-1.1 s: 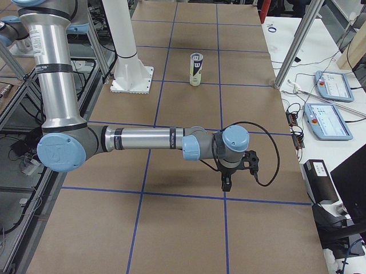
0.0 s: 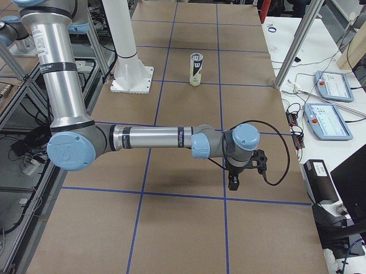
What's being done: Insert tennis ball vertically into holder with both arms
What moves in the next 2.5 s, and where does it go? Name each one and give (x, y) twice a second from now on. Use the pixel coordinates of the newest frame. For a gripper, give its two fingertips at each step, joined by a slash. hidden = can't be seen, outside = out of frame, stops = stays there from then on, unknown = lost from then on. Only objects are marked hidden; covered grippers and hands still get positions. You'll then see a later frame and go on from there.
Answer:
robot's right gripper: (229, 167)/(231, 186) (229, 167)/(231, 187) (226, 166)/(227, 185) (222, 167)/(224, 186) (221, 169)/(222, 187) (220, 170)/(222, 189)

